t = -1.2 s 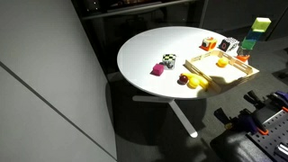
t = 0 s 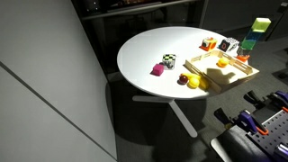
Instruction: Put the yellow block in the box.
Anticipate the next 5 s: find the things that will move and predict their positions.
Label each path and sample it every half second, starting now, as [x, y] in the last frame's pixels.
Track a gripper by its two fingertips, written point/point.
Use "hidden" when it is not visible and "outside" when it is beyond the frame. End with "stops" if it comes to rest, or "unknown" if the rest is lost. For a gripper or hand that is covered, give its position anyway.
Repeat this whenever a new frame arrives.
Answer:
yellow block: [261, 25] [261, 25] [261, 25] [261, 25] [261, 25] [261, 25] [261, 25] [261, 25] [261, 25] [260, 25] [254, 24]
black robot gripper: [280, 11]/[282, 12] [260, 14]/[262, 15] [258, 15]/[260, 16] [258, 16]/[260, 17] [266, 15]/[268, 16] [264, 17]/[266, 17] [264, 19]/[267, 19] [264, 21]/[267, 21] [264, 22]/[267, 23] [263, 23]/[265, 23] [256, 22]/[259, 22]

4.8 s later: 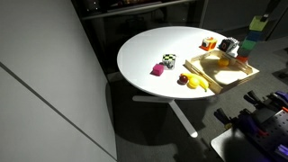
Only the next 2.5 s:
yellow block: [258, 23] [247, 26] [243, 48] [240, 69] [236, 71] [234, 72]
orange fruit: [223, 62] [223, 62] [224, 61] [223, 61] [219, 65] [217, 67]
black robot gripper: [261, 21]/[263, 21] [250, 24]/[252, 24] [247, 27]/[249, 27] [252, 24]/[254, 25] [260, 16]/[262, 17] [264, 12]/[266, 13]

